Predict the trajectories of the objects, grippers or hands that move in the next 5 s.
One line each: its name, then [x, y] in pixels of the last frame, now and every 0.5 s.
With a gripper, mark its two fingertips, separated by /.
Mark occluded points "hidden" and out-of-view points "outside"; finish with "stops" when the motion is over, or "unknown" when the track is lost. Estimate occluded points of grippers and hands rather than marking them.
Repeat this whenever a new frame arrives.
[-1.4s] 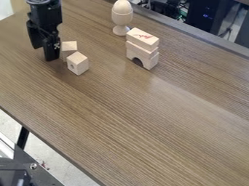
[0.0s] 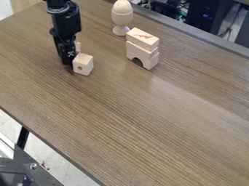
plain wooden cube: [72, 52] [74, 47] [74, 31] [82, 38] [90, 45] [89, 48] [88, 52] [87, 53] [86, 52] [92, 51] [94, 48]
black robot gripper: [63, 55]/[68, 64] [64, 51]/[72, 60] [62, 38]/[74, 46] [68, 45]/[83, 52] [74, 52]/[92, 57] [74, 56]/[92, 61] [74, 60]/[92, 65] [72, 62]/[93, 67] [68, 63]/[96, 68] [77, 55]/[101, 63] [82, 49]/[100, 61]

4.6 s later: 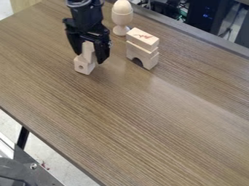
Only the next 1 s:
plain wooden cube: [93, 51] [98, 49] [118, 50]
black robot gripper: [79, 54]/[102, 63] [83, 50]/[100, 61] [84, 53]/[96, 61]

